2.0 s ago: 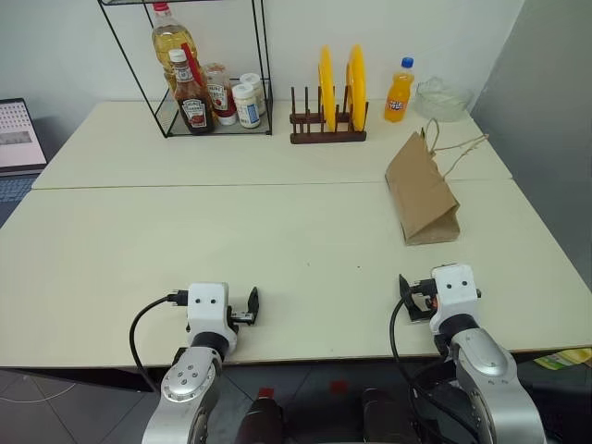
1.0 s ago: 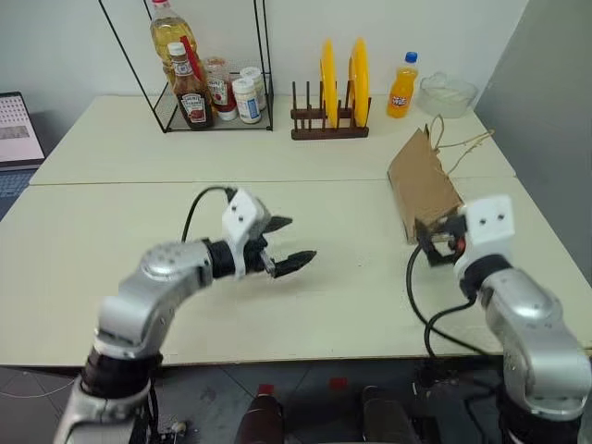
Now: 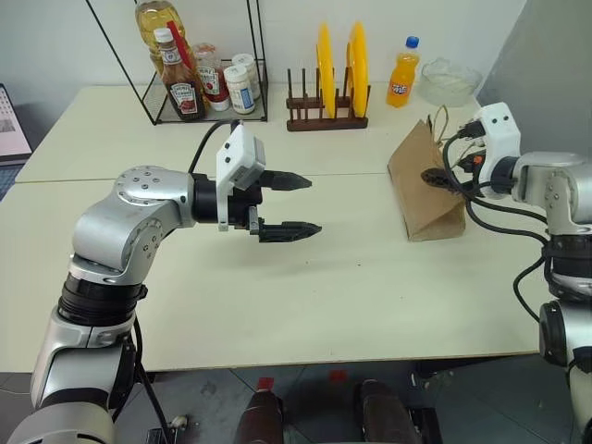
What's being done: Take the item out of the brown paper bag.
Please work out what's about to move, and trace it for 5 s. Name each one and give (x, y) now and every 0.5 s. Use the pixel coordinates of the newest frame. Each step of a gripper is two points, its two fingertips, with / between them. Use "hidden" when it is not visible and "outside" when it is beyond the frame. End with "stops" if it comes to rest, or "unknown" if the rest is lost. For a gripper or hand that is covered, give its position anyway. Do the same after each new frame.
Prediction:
brown paper bag: (425, 190) (425, 190) (416, 188) (344, 172) (279, 198) (273, 207) (276, 203) (276, 204) (273, 210) (273, 229) (274, 248)
left gripper: (322, 228)/(313, 183) (320, 227)/(310, 182) (318, 228)/(308, 184) (295, 235)/(278, 191) (265, 234)/(230, 199) (251, 223)/(208, 191) (220, 201)/(182, 171) (211, 181)/(181, 150) (229, 203)/(213, 167) (238, 247)/(238, 206) (228, 305)/(241, 257)
right gripper: (421, 175)/(450, 155) (431, 179)/(438, 172) (426, 179)/(430, 174) (361, 165)/(366, 155) (295, 187)/(299, 179) (283, 197)/(288, 193) (323, 196)/(333, 166) (339, 218)/(359, 182) (345, 225)/(373, 195) (360, 227)/(391, 202) (359, 235)/(386, 206)

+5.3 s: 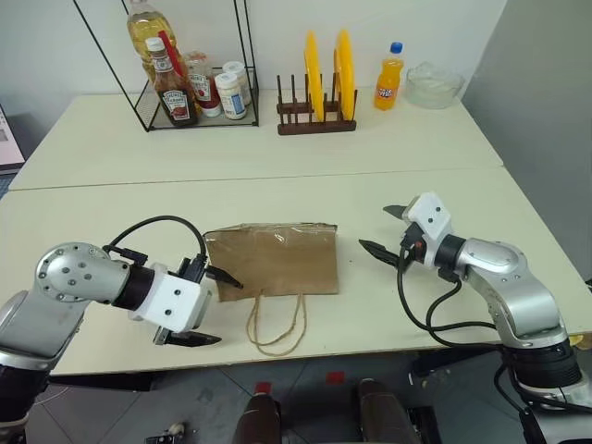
brown paper bag: (275, 260) (275, 260) (275, 255) (273, 248) (272, 244) (273, 246) (273, 246) (273, 246) (273, 243) (272, 241) (269, 241)
left gripper: (222, 339)/(243, 287) (278, 314)/(280, 279) (285, 269)/(286, 260) (286, 256)/(287, 252) (287, 254)/(288, 249) (285, 254)/(286, 249) (285, 253)/(286, 249) (285, 253)/(286, 249) (284, 238)/(285, 233) (286, 204)/(287, 200) (290, 169)/(290, 165)
right gripper: (358, 241)/(383, 208) (365, 252)/(386, 216) (357, 302)/(356, 259) (323, 312)/(315, 278) (292, 307)/(287, 289) (282, 301)/(283, 296) (292, 303)/(290, 295) (283, 306)/(281, 299) (278, 303)/(277, 298) stops

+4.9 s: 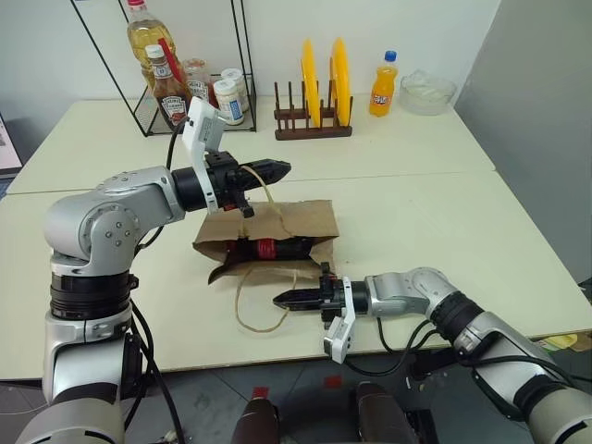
brown paper bag: (269, 241) (273, 243) (278, 245) (279, 246) (281, 244) (286, 244) (287, 249) (288, 251) (290, 252) (286, 254) (279, 251)
cola bottle with red cap: (273, 249) (277, 250) (281, 253) (282, 253) (282, 251) (284, 248) (288, 251) (290, 252) (298, 253) (320, 251) (377, 206)
right gripper: (273, 302)/(274, 299) (288, 281)/(289, 277) (304, 257)/(305, 252) (275, 275)/(276, 270) (253, 268)/(254, 264) (277, 259)/(277, 251) (296, 261)/(292, 244) (302, 263)/(296, 239) (303, 266)/(297, 240) (330, 268)/(327, 233) (383, 232)/(395, 192)

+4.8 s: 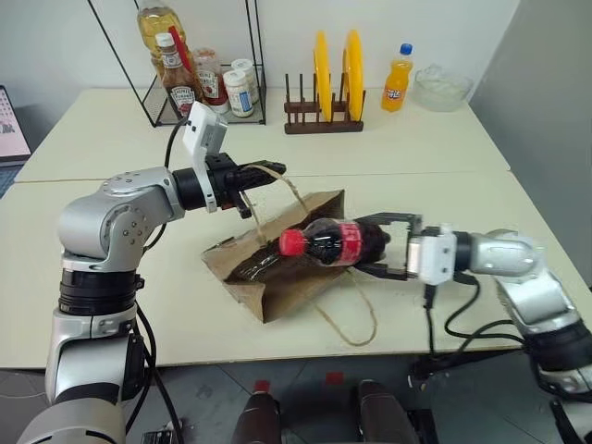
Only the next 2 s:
brown paper bag: (278, 254) (280, 247) (278, 248) (275, 243) (261, 233)
cola bottle with red cap: (336, 243) (439, 151) (432, 216) stops
left gripper: (284, 170)/(285, 166) (283, 170)/(284, 166) (285, 171)/(286, 166) (259, 172)/(261, 166) (250, 180)/(221, 165)
right gripper: (350, 265)/(352, 220) (432, 181)/(460, 150) (437, 237)/(450, 208) (410, 220)/(426, 182) (384, 243)/(413, 218)

